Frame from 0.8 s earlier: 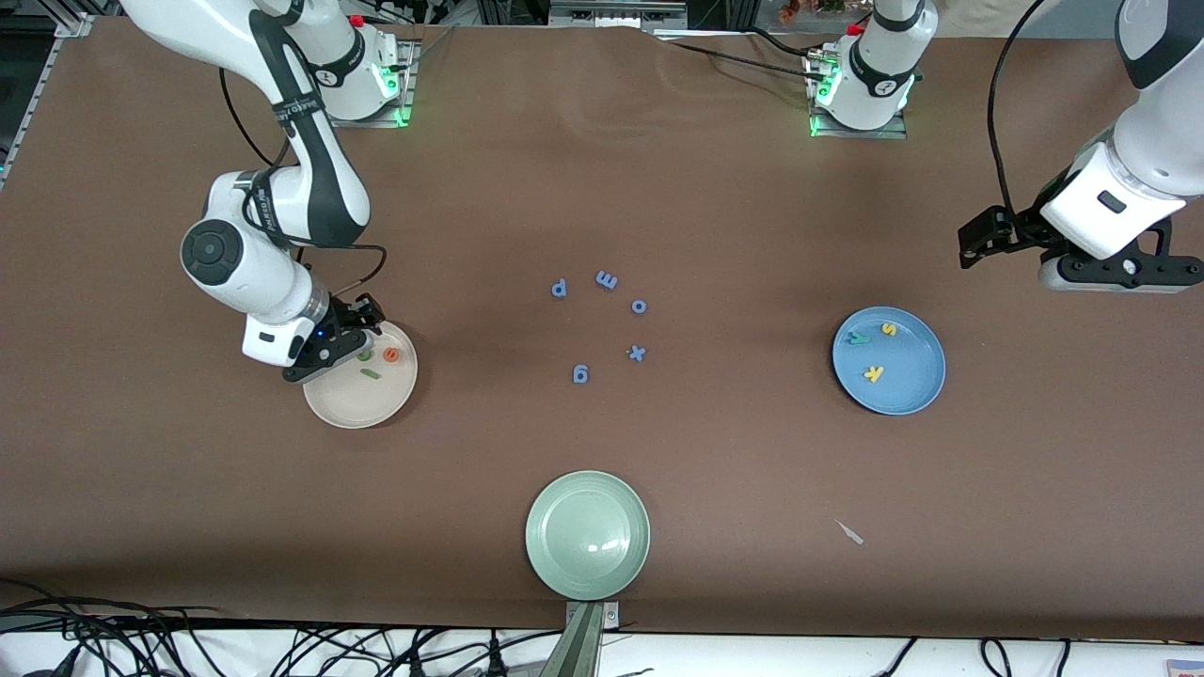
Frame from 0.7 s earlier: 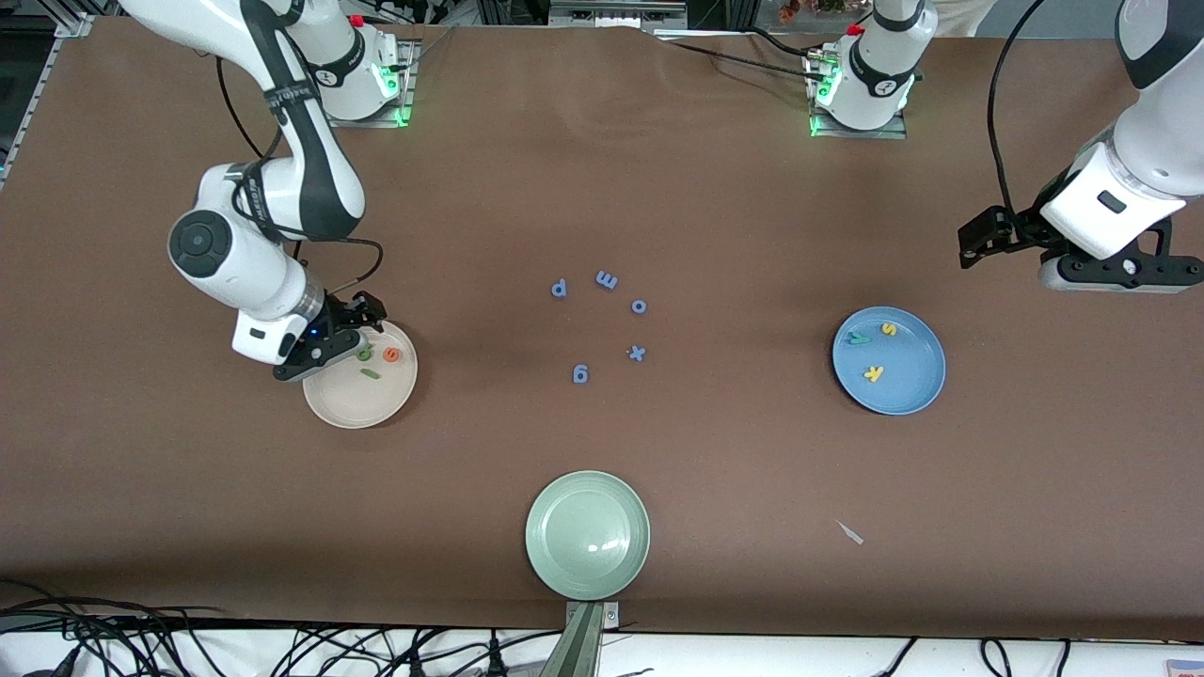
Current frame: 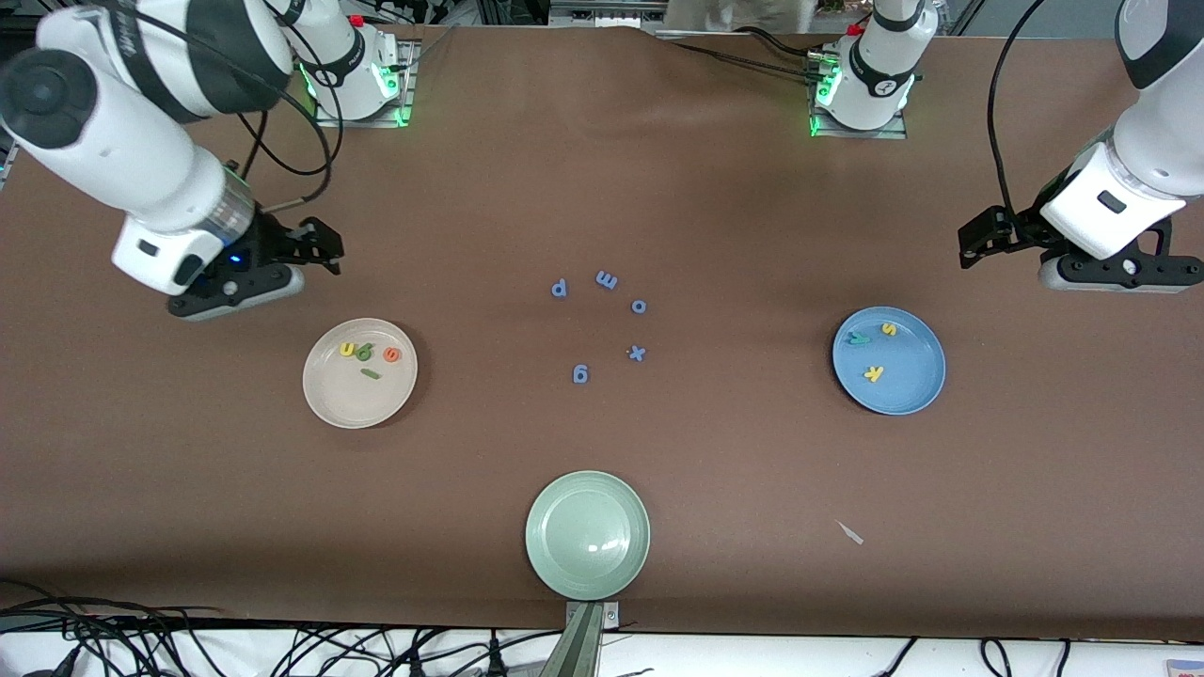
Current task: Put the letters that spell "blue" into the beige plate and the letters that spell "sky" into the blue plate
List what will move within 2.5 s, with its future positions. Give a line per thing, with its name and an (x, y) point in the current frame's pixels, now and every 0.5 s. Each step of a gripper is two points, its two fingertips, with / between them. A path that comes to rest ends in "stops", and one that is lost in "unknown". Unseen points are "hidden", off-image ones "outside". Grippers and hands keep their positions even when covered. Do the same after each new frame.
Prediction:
robot's right gripper: (264, 289)/(330, 270) (193, 290)/(263, 271) (197, 286)/(267, 268) (179, 265)/(251, 248) (148, 269)/(224, 254) (135, 271)/(213, 258)

